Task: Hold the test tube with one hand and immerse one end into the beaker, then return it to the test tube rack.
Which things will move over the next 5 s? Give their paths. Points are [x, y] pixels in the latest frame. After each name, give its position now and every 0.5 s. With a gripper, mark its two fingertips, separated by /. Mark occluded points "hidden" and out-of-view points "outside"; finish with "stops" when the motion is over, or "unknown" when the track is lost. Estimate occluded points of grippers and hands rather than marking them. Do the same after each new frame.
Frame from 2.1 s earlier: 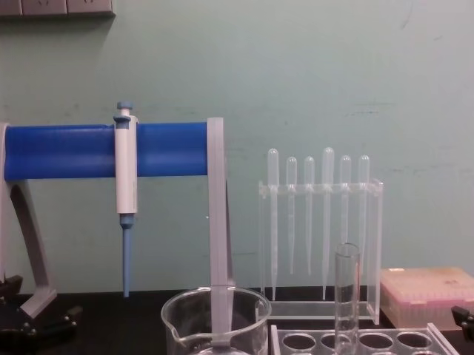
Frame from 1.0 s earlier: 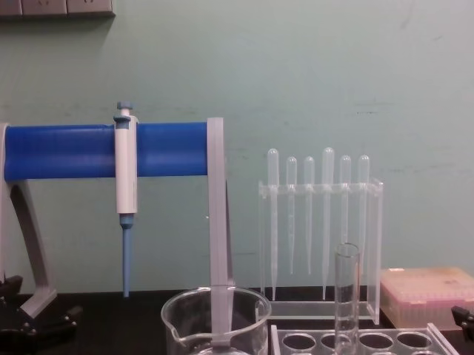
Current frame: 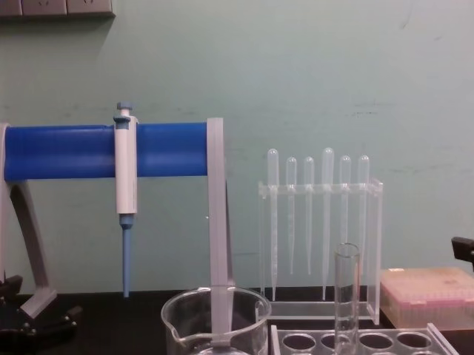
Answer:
glass test tube: [345, 331] [345, 331] [345, 331] [345, 331] [345, 331] [345, 331] [346, 328] [348, 325] [352, 294] [358, 244] [360, 214]
robot's right gripper: [460, 249]/outside [446, 306]/[459, 250] [412, 340]/[413, 281] [359, 324]/[369, 275] [329, 327]/[344, 279] [330, 324]/[343, 281] [334, 312]/[340, 290] [338, 306]/[342, 293] [348, 267]/[352, 258] [349, 201]/[352, 194] [351, 169]/[353, 163]

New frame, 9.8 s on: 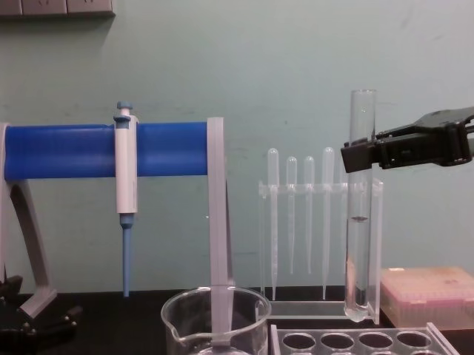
glass test tube: [360, 206] [360, 206] [360, 206] [360, 206] [360, 206] [360, 206] [344, 193] [276, 168] [231, 198] [220, 249] [218, 294]
robot's right gripper: [350, 163]/[353, 157] [350, 163]/[353, 157] [351, 163]/[353, 157] [350, 163]/[353, 157] [350, 163]/[353, 157] [351, 163]/[353, 157] [341, 155]/[344, 150] [268, 124]/[273, 120] [217, 150]/[223, 144] [204, 210]/[212, 201] [205, 264]/[213, 254]

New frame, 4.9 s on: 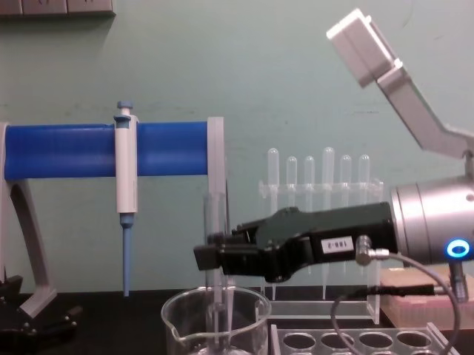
glass test tube: [217, 291] [220, 307] [222, 316] stops
robot's right gripper: [203, 255]/[210, 245] [211, 279]/[218, 269] [210, 287]/[218, 276] stops

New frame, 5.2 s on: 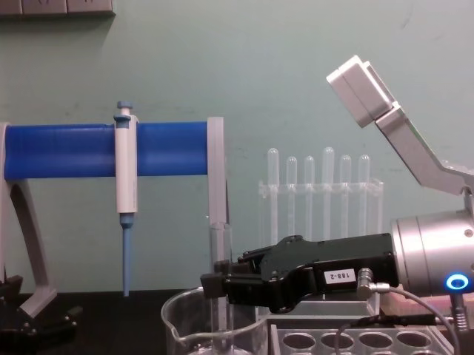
glass test tube: [222, 314] [222, 314] [222, 314] [222, 314] [222, 314] [222, 314] [222, 314] [222, 314] [222, 314] [222, 314] [226, 302]
robot's right gripper: [210, 286]/[217, 275] [210, 286]/[217, 275] [210, 286]/[217, 275] [210, 286]/[217, 275] [210, 286]/[217, 275] [210, 286]/[217, 275] [210, 286]/[217, 275] [210, 286]/[217, 275] [210, 286]/[217, 275] [210, 286]/[217, 275] [215, 278]/[223, 267]

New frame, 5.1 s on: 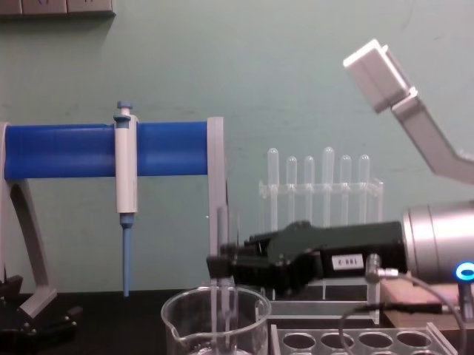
glass test tube: [227, 299] [227, 215] [276, 178] [337, 184] [357, 225] [352, 250] [350, 267] [349, 283] [349, 299] [348, 311] [348, 315]
robot's right gripper: [215, 266]/[223, 256] [214, 174]/[222, 166] [258, 106]/[265, 100] [336, 149]/[341, 142] [348, 182]/[352, 176] [340, 211]/[345, 203] [337, 227]/[343, 219] [338, 250]/[343, 241] [337, 266]/[343, 257] [337, 275]/[342, 266] [332, 278]/[342, 262]

